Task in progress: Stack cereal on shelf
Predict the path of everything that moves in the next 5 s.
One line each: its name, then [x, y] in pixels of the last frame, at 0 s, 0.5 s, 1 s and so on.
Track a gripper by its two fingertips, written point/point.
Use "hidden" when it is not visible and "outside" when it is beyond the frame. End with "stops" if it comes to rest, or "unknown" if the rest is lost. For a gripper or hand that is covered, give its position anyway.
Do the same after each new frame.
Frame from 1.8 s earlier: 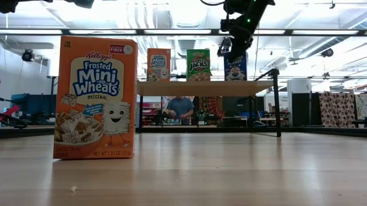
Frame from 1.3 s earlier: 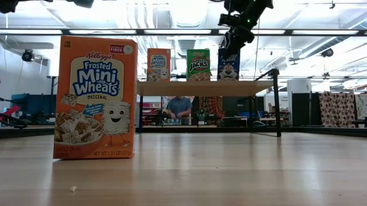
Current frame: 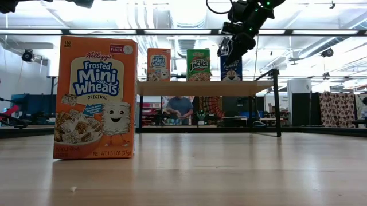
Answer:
robot's right gripper: [225, 65]/[224, 65] [225, 62]/[224, 62] [225, 61]/[224, 62] [228, 59]/[226, 61] [228, 59]/[227, 60] [227, 62]/[226, 64] [227, 62]/[226, 64] [227, 62]/[226, 64] [226, 49]/[227, 52] [221, 27]/[222, 32] [238, 75]/[238, 75]

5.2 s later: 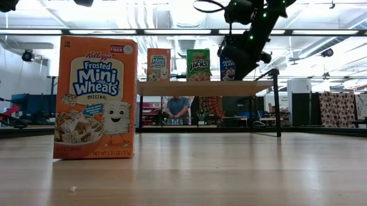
robot's left gripper: outside outside outside outside outside outside [139, 1]/[139, 1] [154, 12]/[154, 12] [142, 10]/[142, 10] outside outside
robot's right gripper: [235, 81]/[236, 81] [232, 81]/[232, 81] [231, 80]/[232, 80] [230, 73]/[230, 73] [224, 59]/[224, 59] [209, 50]/[209, 50] [205, 43]/[205, 43] [208, 32]/[208, 32] [207, 28]/[207, 28] outside outside

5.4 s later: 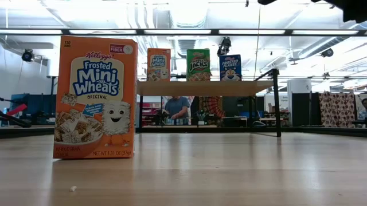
orange Mini-Wheats box: [96, 97] [96, 97] [98, 98] [98, 98] [98, 98] [96, 97] [108, 69] [142, 38] [157, 39] [157, 52] [157, 58]
robot's left gripper: outside [108, 25]/outside [110, 52]/[104, 29] [118, 32]/[110, 3] [111, 56]/[103, 38] [103, 64]/[95, 52] [107, 53]/[99, 41] [141, 7]/[130, 1] [155, 18]/[152, 16] [155, 42]/[153, 39] [155, 44]/[153, 42]

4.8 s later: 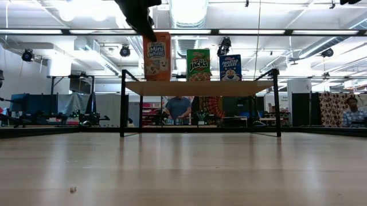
robot's left gripper: [155, 43]/[153, 41] [155, 45]/[153, 42] [155, 45]/[154, 42] [154, 31]/[151, 28] [146, 23]/[143, 19] [141, 57]/[141, 58] [137, 57]/[137, 58] [136, 58]/[136, 59] [137, 58]/[137, 59] [138, 57]/[139, 57] [139, 56]/[140, 56]
robot's right gripper: outside outside outside outside outside outside outside [208, 29]/[208, 29] [173, 34]/[173, 34] [164, 44]/[164, 44] [166, 48]/[166, 48]

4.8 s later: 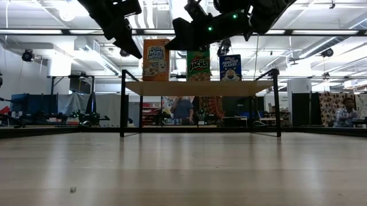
robot's left gripper: [139, 56]/[140, 56] [139, 56]/[140, 56] [141, 33]/[141, 32] outside outside outside outside outside stops
robot's right gripper: [166, 47]/[166, 47] [165, 46]/[165, 46] [181, 30]/[181, 30] outside outside outside outside outside outside outside outside

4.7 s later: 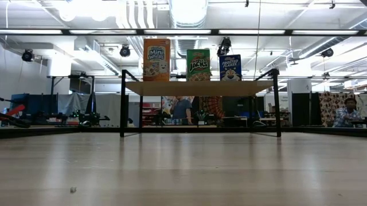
blue Frosted Flakes box: hidden hidden hidden [245, 22] [243, 37] [240, 52] [238, 63] stops
robot's right gripper: outside outside [341, 1]/[340, 14] outside/[247, 7] [248, 21]/[248, 22] [247, 42]/[245, 41] [243, 50]/[240, 49] [243, 50]/[239, 49] [243, 51]/[239, 49] [236, 39]/[234, 39] [233, 30]/[232, 31]

